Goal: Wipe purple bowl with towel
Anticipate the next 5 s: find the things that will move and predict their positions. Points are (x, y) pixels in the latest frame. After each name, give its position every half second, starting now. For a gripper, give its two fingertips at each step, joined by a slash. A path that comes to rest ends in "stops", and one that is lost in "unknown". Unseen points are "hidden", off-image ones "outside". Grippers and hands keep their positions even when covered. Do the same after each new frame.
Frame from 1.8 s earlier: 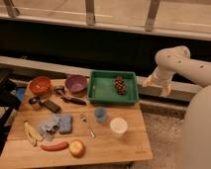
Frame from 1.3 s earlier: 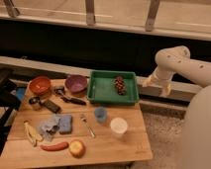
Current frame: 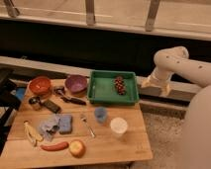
robot's right gripper: (146, 86)/(168, 93) (127, 83)/(149, 88) (105, 84)/(127, 87) (96, 88)/(119, 89) (88, 91)/(111, 90) (62, 99)/(86, 95) (44, 109)/(69, 100) (44, 109)/(69, 100) (31, 114)/(55, 105) (32, 118)/(56, 104) (34, 116)/(57, 104)

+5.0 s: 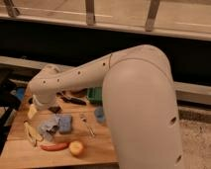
blue-grey towel: (50, 127) (50, 127) (50, 127) (50, 127) (50, 127) (50, 127) (48, 125) (48, 112) (56, 102) (66, 96) (68, 94)
robot's right gripper: (34, 116)/(57, 104) (33, 122)/(55, 109) (32, 127)/(53, 114) (36, 130)/(56, 117) (38, 131)/(55, 119) (43, 129)/(49, 124) (44, 123)/(46, 122) (42, 107)/(43, 106) (57, 91)/(58, 91) (64, 90)/(65, 89) (67, 90)/(68, 90)

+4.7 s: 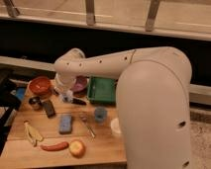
blue-grey towel: (66, 96) (69, 93) (74, 87) (78, 80) (79, 78) (80, 81) (78, 84) (77, 85) (76, 83) (74, 82) (73, 82)
robot's right gripper: (64, 90)/(66, 89) (68, 88)/(69, 87) (74, 81)/(76, 81) (81, 73)/(82, 73) (81, 71)/(82, 71) (82, 75)/(83, 75) (79, 80)/(80, 80) (78, 81)/(79, 81) (78, 76)/(80, 76) (73, 77)/(74, 77) (73, 78)/(74, 78)

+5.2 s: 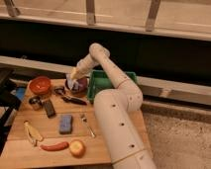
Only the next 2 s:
blue-grey towel: (73, 82) (78, 83) (79, 83) (78, 82) (78, 84)
robot's right gripper: (75, 78)/(76, 78) (82, 78)/(83, 78) (85, 78)/(86, 78) (81, 76)/(82, 76) (82, 79)/(83, 79)

